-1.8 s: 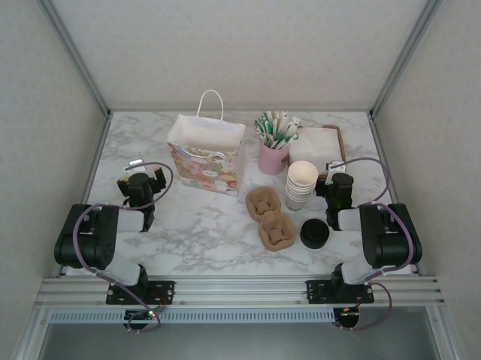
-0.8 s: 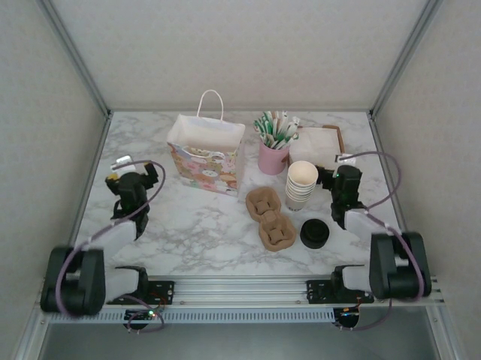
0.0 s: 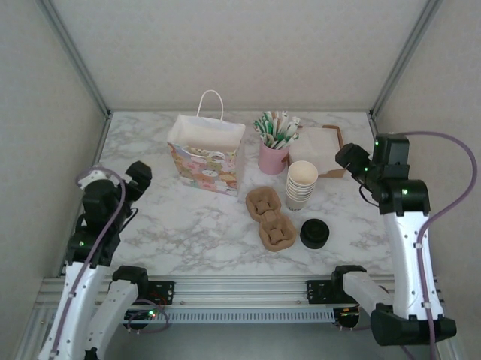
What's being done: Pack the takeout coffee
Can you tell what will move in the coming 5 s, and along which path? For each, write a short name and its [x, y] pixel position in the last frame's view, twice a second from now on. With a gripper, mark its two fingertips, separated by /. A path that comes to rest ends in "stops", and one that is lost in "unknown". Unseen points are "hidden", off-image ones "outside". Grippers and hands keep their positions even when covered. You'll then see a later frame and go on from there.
black paper cup: [301, 178] [301, 178] [301, 178] [300, 178] [299, 178] [299, 172] [299, 166] [303, 164] [308, 163] [291, 162] [246, 197]
robot's left gripper: [125, 185]/[142, 165] [166, 195]/[185, 184] [167, 197]/[186, 185] [165, 198]/[183, 186] [164, 198]/[182, 186] [162, 198]/[180, 185] [161, 198]/[179, 185] [161, 198]/[178, 185] [160, 199]/[178, 186] [158, 201]/[176, 188] [154, 209]/[170, 196]
robot's right gripper: [344, 155]/[362, 170] [317, 179]/[329, 183] [312, 176]/[322, 181] [312, 175]/[319, 179] [314, 177]/[317, 178] [316, 177]/[316, 177] [316, 168]/[316, 168] [318, 164]/[318, 164] [326, 163]/[326, 163] [312, 155]/[312, 155] [262, 195]/[263, 195]

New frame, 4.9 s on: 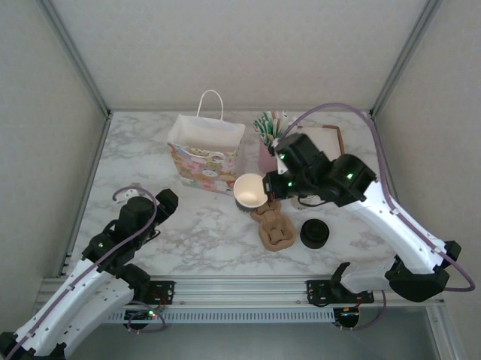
black paper cup: [250, 193] [230, 216] [227, 218] [229, 225] stops
robot's left gripper: [153, 207]/[171, 194] [154, 214]/[168, 201] [153, 218]/[167, 205] [158, 220]/[174, 206] [159, 220]/[174, 206] [160, 219]/[176, 205] [162, 220]/[179, 206] stops
robot's right gripper: [267, 186]/[267, 185] [244, 209]/[245, 209] [241, 212]/[241, 212] [242, 219]/[242, 219] [240, 221]/[248, 220] [248, 209]/[269, 207] [301, 215]/[329, 217] [303, 229]/[330, 235] [304, 228]/[328, 235] stops

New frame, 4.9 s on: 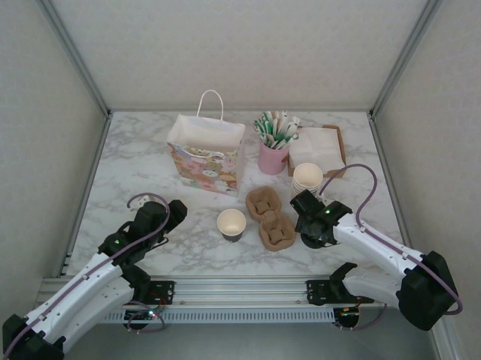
robot's right gripper: [306, 226]/[328, 233] [307, 226]/[327, 233] [309, 223]/[329, 229] [308, 224]/[329, 230] [306, 223]/[328, 231] [306, 225]/[328, 233] [307, 224]/[328, 232] [312, 222]/[334, 235] [309, 216]/[325, 235] [315, 218]/[326, 239] [314, 219]/[324, 239]

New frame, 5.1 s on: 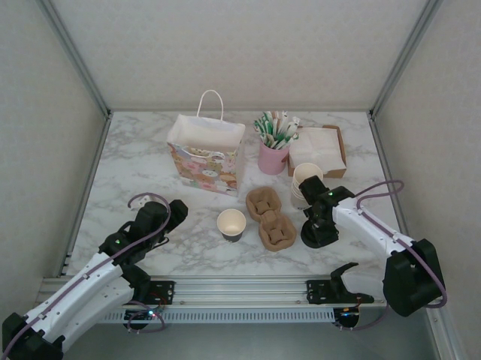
robot's left gripper: [163, 219]/[181, 206] [163, 219]/[180, 205] [162, 219]/[180, 205] [162, 219]/[180, 205] [163, 219]/[181, 205] [163, 219]/[181, 205] [174, 213]/[191, 203] [230, 200]/[243, 196] [293, 228]/[302, 227] [309, 247]/[312, 246] [310, 242]/[313, 241]
robot's right gripper: [314, 220]/[323, 239] [313, 220]/[324, 237] [309, 217]/[328, 228] [305, 224]/[325, 234] [304, 223]/[325, 232] [304, 224]/[324, 233] [307, 219]/[326, 228] [312, 217]/[330, 230] [318, 217]/[331, 233] [320, 216]/[331, 234] [322, 218]/[330, 237]

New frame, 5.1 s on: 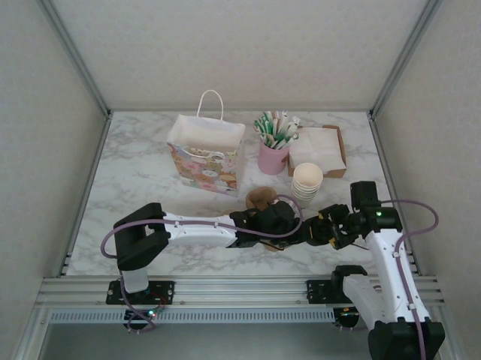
black cup lid: [319, 229] [318, 228] [317, 227] [316, 222] [304, 214] [254, 216] [236, 221] [233, 222] stops
robot's left gripper: [309, 241]/[313, 241] [304, 238]/[309, 237] [302, 237]/[307, 235] [305, 228]/[310, 227] [243, 194]/[249, 193] [194, 211]/[199, 209] [189, 217]/[195, 214] stops
robot's right gripper: [322, 219]/[330, 238] [322, 218]/[329, 238] [321, 217]/[326, 237] [326, 211]/[335, 229] [304, 203]/[320, 212] [242, 210]/[262, 208] [227, 217]/[247, 213] [223, 218]/[243, 214] [223, 220]/[242, 216] stops

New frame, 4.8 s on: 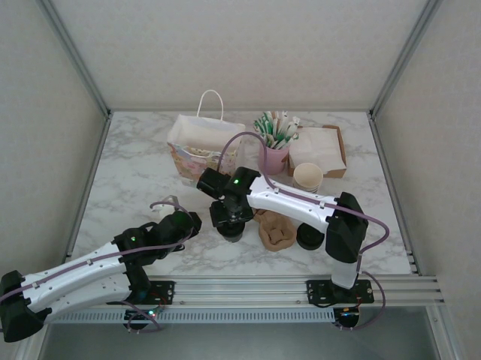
robot's left gripper: [189, 220]/[196, 217] [189, 220]/[196, 217] [190, 221]/[196, 217] [190, 221]/[197, 218] [193, 223]/[200, 219] [196, 222]/[203, 219] [194, 216]/[206, 211] [216, 220]/[226, 214] [219, 228]/[227, 223] [220, 228]/[228, 223] [223, 227]/[230, 223]
robot's right gripper: [221, 221]/[240, 217] [222, 221]/[241, 217] [224, 222]/[243, 218] [224, 218]/[245, 216] [223, 218]/[248, 215] [221, 214]/[250, 211] [244, 206]/[262, 205] [248, 209]/[262, 211] [238, 207]/[252, 209] stops

